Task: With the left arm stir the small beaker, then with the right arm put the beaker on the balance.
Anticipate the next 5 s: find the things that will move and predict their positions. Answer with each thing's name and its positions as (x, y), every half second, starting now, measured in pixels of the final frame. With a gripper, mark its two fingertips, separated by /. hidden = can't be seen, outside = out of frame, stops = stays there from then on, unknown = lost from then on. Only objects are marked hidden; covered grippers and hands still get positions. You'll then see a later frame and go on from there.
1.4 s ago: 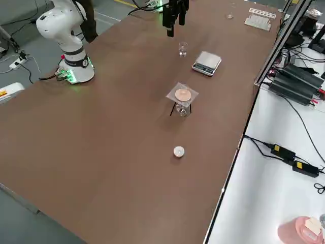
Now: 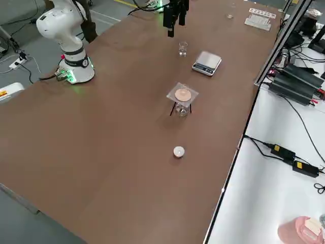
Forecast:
glass stirring rod: hidden hidden (205, 23) (201, 26) (194, 30) (186, 37) (185, 38) stops
robot's left gripper: outside (214, 5)/(213, 4) (212, 12)/(210, 11) (206, 17)/(205, 16) (200, 21)/(199, 21) (192, 29)/(191, 29) (191, 30)/(190, 30) (192, 32)/(192, 32) stops

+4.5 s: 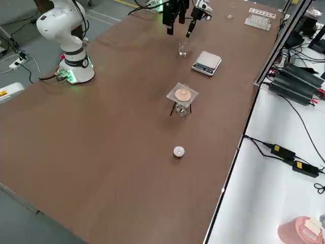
robot's left gripper: (192, 33)/(191, 33) (192, 33)/(192, 33) (192, 32)/(192, 32) (192, 32)/(192, 32) (193, 30)/(193, 30) (192, 28)/(191, 28) (192, 28)/(192, 28) (194, 27)/(193, 26) (191, 25)/(191, 25) (190, 27)/(189, 26) (187, 30)/(187, 30)

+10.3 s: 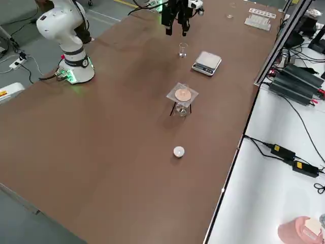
glass stirring rod: (183, 40) (184, 40) (184, 40) (184, 37) (185, 33) (186, 29) hidden hidden hidden hidden hidden
robot's left gripper: (188, 31)/(188, 31) (190, 33)/(189, 32) (188, 32)/(188, 31) (190, 30)/(190, 30) (191, 27)/(190, 26) (190, 20)/(190, 20) (205, 7)/(204, 6) outside outside outside outside
robot's right gripper: (170, 33)/(181, 23) (170, 33)/(181, 23) (170, 33)/(181, 23) (170, 33)/(181, 23) (170, 33)/(181, 23) (170, 33)/(181, 23) (170, 33)/(181, 23) (170, 33)/(181, 22) (174, 24)/(184, 14) (176, 23)/(185, 12) (180, 23)/(182, 9)

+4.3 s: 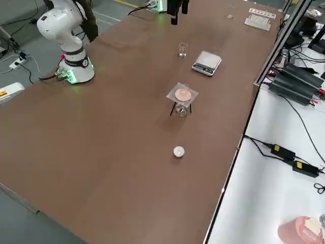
robot's right gripper: (176, 23)/(185, 13) (177, 22)/(183, 11) (188, 27)/(185, 11) (207, 34)/(200, 19) (210, 42)/(201, 30) (204, 49)/(195, 40) (201, 51)/(191, 42) (201, 50)/(192, 41) (198, 49)/(188, 42) (194, 51)/(184, 44) (188, 54)/(179, 47)

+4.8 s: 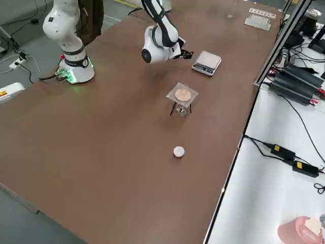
robot's right gripper: (192, 53)/(182, 46) (185, 53)/(175, 46) (182, 57)/(173, 50) (183, 54)/(173, 47) (182, 53)/(173, 46) (184, 51)/(175, 45) (182, 52)/(173, 46) (185, 51)/(176, 44) (185, 52)/(176, 46) (185, 50)/(179, 46) (186, 50)/(180, 46)

